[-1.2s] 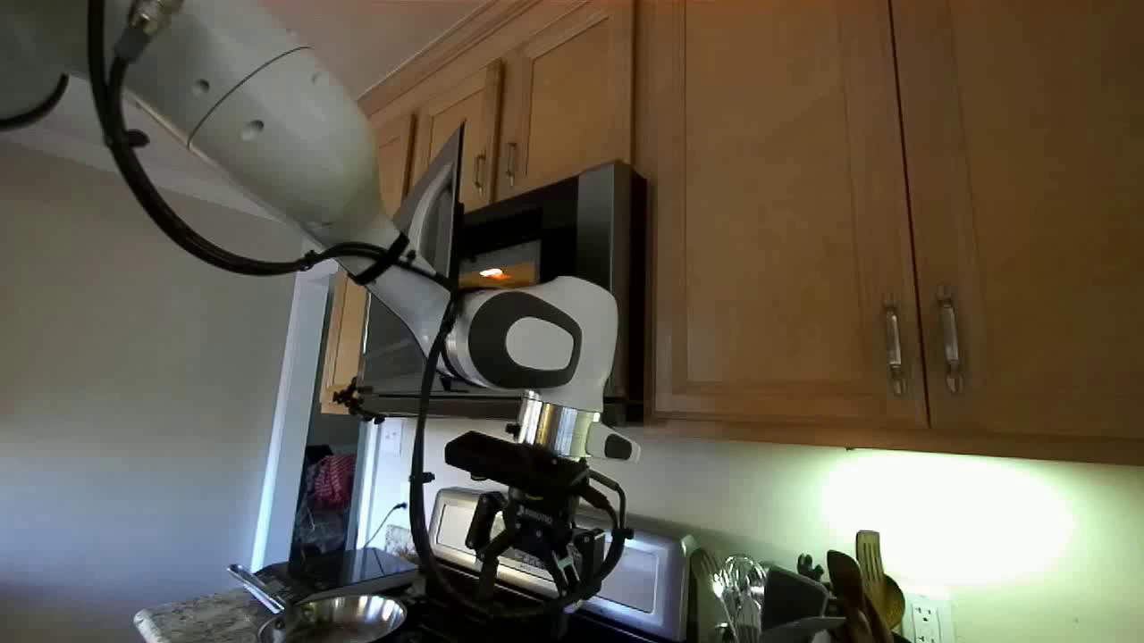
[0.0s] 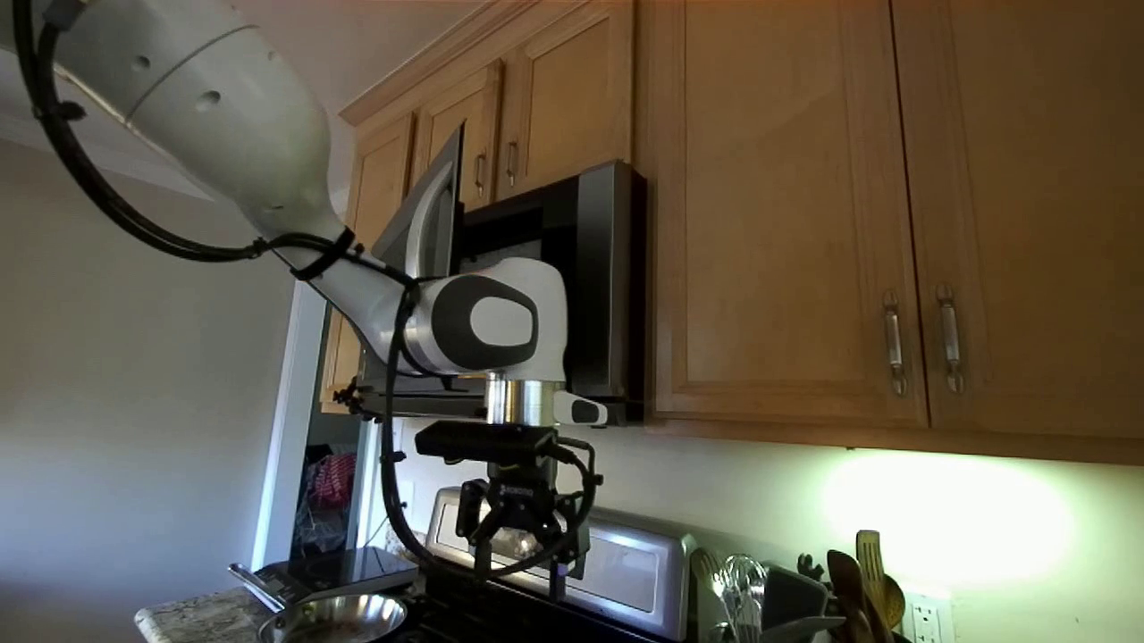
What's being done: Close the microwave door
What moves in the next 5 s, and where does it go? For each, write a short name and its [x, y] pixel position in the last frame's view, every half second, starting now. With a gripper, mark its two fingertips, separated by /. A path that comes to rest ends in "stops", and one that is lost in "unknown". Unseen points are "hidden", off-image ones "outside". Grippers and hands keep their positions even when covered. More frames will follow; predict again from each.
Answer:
stainless steel microwave door: [411, 295] [411, 295] [411, 295] [411, 295] [411, 295] [411, 295] [411, 295] [411, 295] [411, 295] [418, 295] [435, 296]
gripper: [557, 601]/[487, 586] [521, 543]/[465, 537] [490, 510]/[442, 511] [461, 506]/[416, 509] [447, 486]/[406, 490] [446, 485]/[405, 489] [402, 465]/[362, 472] [367, 428]/[340, 438] [394, 379]/[386, 383] [431, 358]/[429, 359] [487, 369]/[486, 369]

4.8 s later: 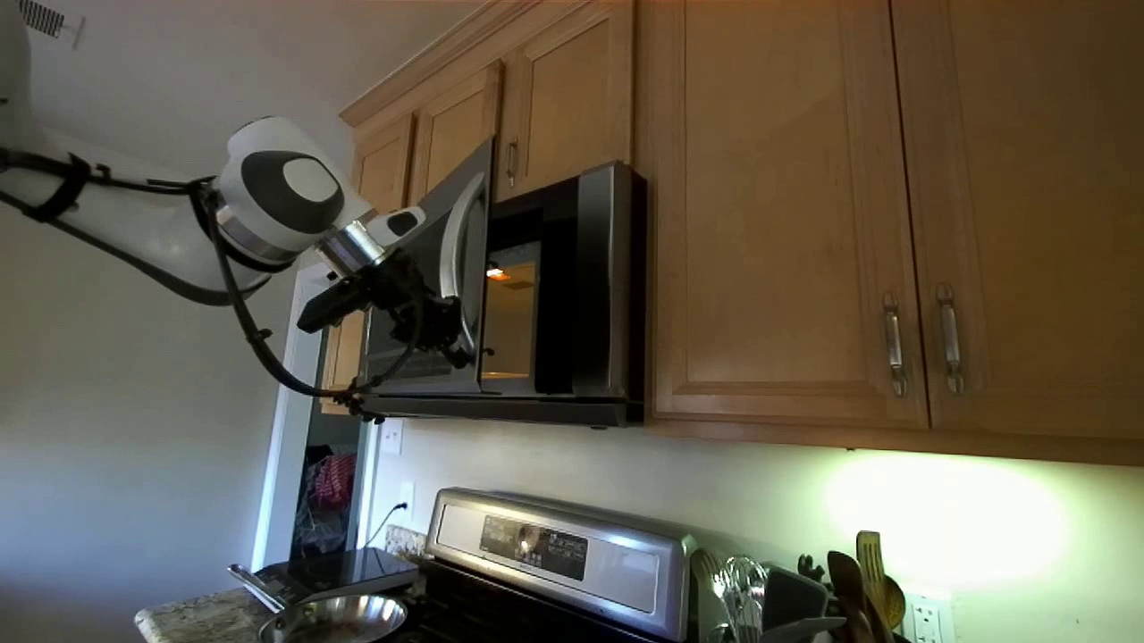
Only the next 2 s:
stainless steel microwave door: [427, 295] [446, 297] [465, 300] stops
gripper: [466, 363]/[465, 363] [512, 375]/[511, 376] [543, 383]/[541, 383] [557, 384]/[555, 384] [536, 400]/[535, 400]

